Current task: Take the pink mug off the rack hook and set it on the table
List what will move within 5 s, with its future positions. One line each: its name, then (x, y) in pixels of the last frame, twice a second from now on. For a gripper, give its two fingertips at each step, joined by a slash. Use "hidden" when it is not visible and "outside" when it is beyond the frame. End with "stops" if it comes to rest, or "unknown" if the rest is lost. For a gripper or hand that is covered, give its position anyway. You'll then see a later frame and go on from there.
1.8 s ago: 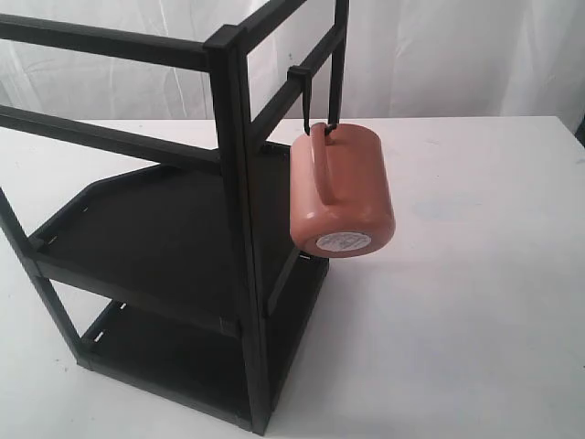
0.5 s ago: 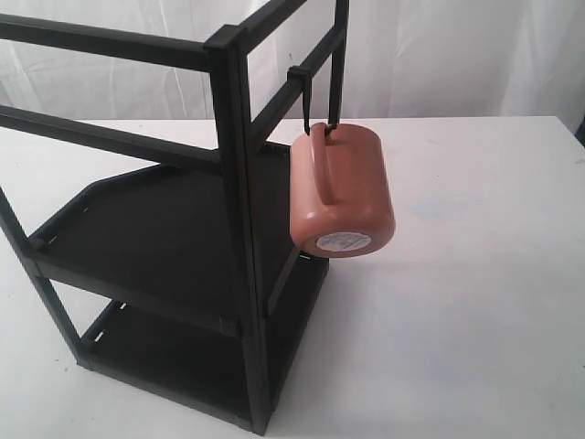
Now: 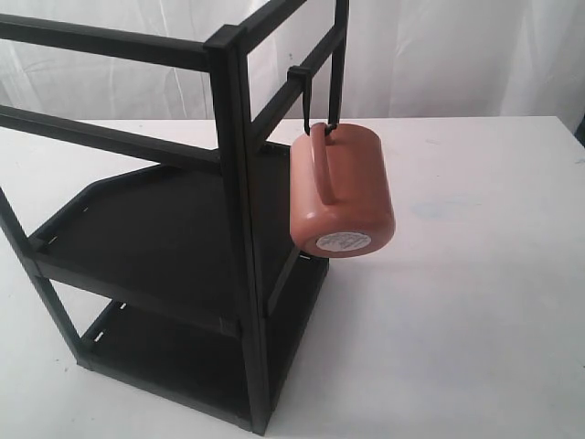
pink mug: (341, 190) (341, 190) (341, 190) (341, 190) (341, 190) (338, 180) (343, 165) (379, 147) (454, 117) (529, 87) hidden
robot's right gripper: outside outside (490, 152)/(510, 147) (372, 179)/(407, 151) (301, 208)/(337, 174) (292, 190)/(330, 162) (307, 169)/(316, 163) (313, 155)/(321, 149) (335, 146)/(343, 139) (467, 120)/(477, 114) outside

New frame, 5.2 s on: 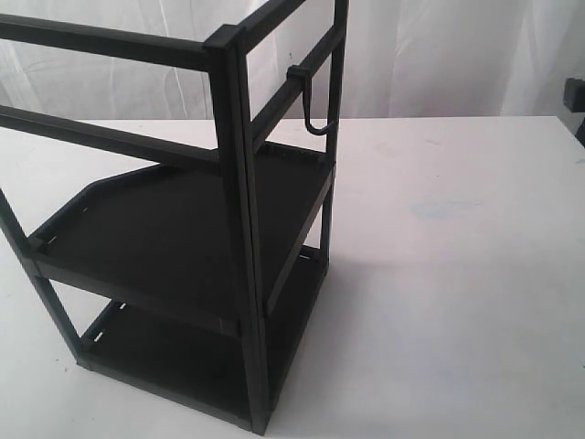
pink mug: hidden hidden (547, 150) (542, 164) (536, 177) (533, 187) (533, 189) (533, 190) (536, 192) (541, 193) (543, 193)
robot's right gripper: outside (557, 107)/(566, 104) (493, 160)/(501, 158) (481, 189)/(488, 187) (475, 187)/(482, 185) (473, 194)/(479, 193) (461, 203)/(487, 195) (464, 210)/(491, 202) (472, 214)/(507, 205) (488, 219)/(527, 213) (533, 210)/(580, 210)

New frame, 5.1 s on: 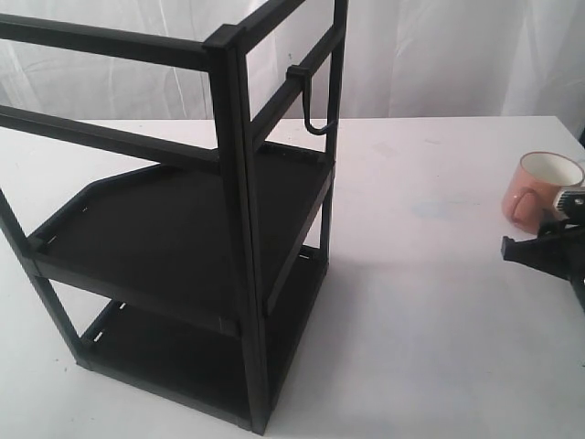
robot's right gripper: (542, 214)/outside outside outside outside outside outside outside outside stops

